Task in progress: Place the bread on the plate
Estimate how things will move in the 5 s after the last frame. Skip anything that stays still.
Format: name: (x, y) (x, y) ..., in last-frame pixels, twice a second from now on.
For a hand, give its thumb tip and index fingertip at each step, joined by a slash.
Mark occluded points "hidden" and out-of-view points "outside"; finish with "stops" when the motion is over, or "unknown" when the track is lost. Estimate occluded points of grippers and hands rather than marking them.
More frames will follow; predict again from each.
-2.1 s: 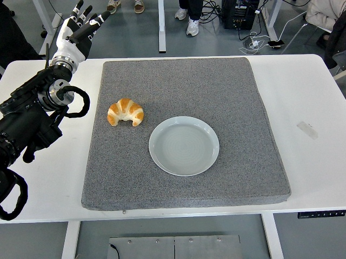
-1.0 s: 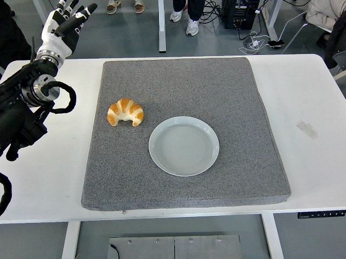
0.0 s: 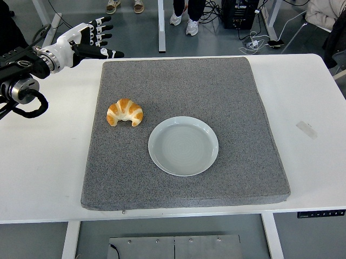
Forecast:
golden croissant: (125, 112) (125, 112) (125, 112) (125, 112) (125, 112) (125, 112) (125, 112) (127, 112) (125, 100) (120, 82) (127, 60)
white and black robot hand: (123, 54)/(110, 18) (126, 85)/(126, 40) (116, 108)/(128, 63) (119, 118)/(134, 74) (126, 123)/(143, 80) (128, 124)/(144, 82) (126, 123)/(142, 82) (130, 123)/(145, 92) (128, 110)/(141, 89) (124, 91)/(136, 74) (133, 71)/(145, 53)

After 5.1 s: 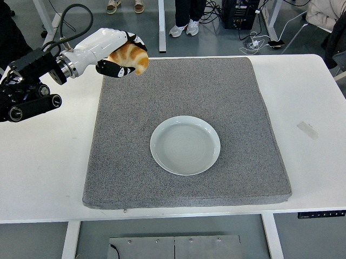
golden croissant: (128, 58) (158, 70) (177, 92) (185, 116) (185, 132) (184, 140) stops
white and black robot hand: (135, 69)/(146, 51) (163, 82)/(180, 64) (180, 103)/(199, 88) (187, 125)/(205, 112) (186, 140)/(204, 128) (184, 148)/(201, 136) (183, 153)/(206, 133) (182, 155)/(213, 127) (184, 127)/(207, 86) (178, 78)/(171, 26) (150, 43)/(119, 1)

